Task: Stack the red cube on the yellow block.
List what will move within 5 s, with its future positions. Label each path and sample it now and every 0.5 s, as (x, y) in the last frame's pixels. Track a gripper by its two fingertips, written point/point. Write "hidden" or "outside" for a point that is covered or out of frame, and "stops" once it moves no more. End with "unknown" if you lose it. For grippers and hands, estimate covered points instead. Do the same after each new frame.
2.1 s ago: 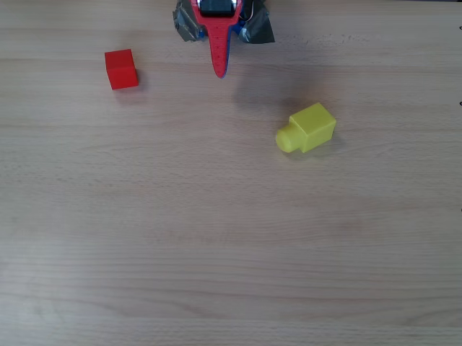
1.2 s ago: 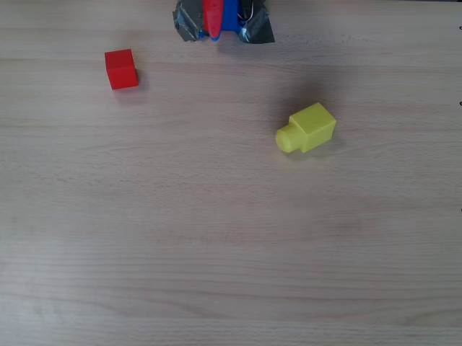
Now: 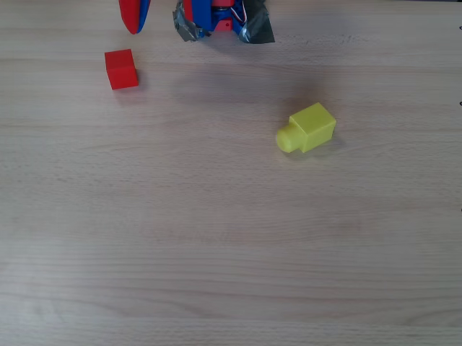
red cube: (121, 69) (121, 69) (121, 69) (121, 69) (121, 70) (117, 69) (114, 69) (112, 68) (111, 66) (160, 71) (227, 70)
red and blue gripper: (134, 33)/(138, 32) (120, 58)/(129, 39) (118, 61)/(128, 33) (117, 61)/(127, 31) (116, 67)/(124, 36) (117, 75)/(125, 46) (114, 80)/(122, 51) (111, 78)/(120, 51) (110, 75)/(120, 50) (165, 82)/(163, 54) (236, 78)/(224, 51)

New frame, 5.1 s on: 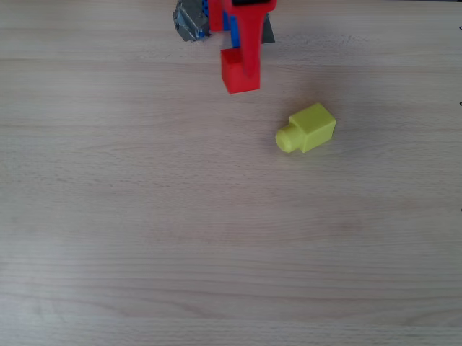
red cube: (240, 69) (280, 70) (307, 74) (315, 84) (316, 92) (317, 99) (315, 101) (314, 101) (317, 105) (321, 109) (321, 109)
red and blue gripper: (250, 77)/(237, 50) (292, 77)/(275, 50) (322, 81)/(301, 55) (330, 91)/(309, 65) (330, 99)/(310, 73) (330, 107)/(311, 81) (331, 110)/(310, 83) (334, 110)/(310, 82) (337, 109)/(311, 82) (330, 90)/(306, 68) (309, 57)/(288, 43)

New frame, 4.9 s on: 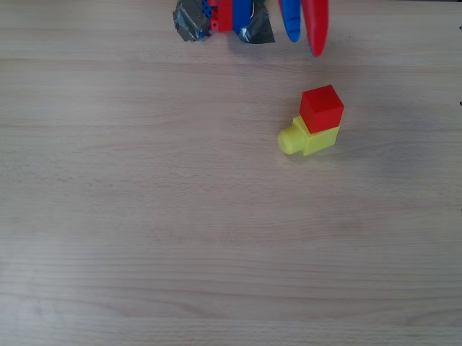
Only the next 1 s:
red and blue gripper: (317, 56)/(295, 41) (275, 60)/(262, 50) (233, 63)/(230, 60)

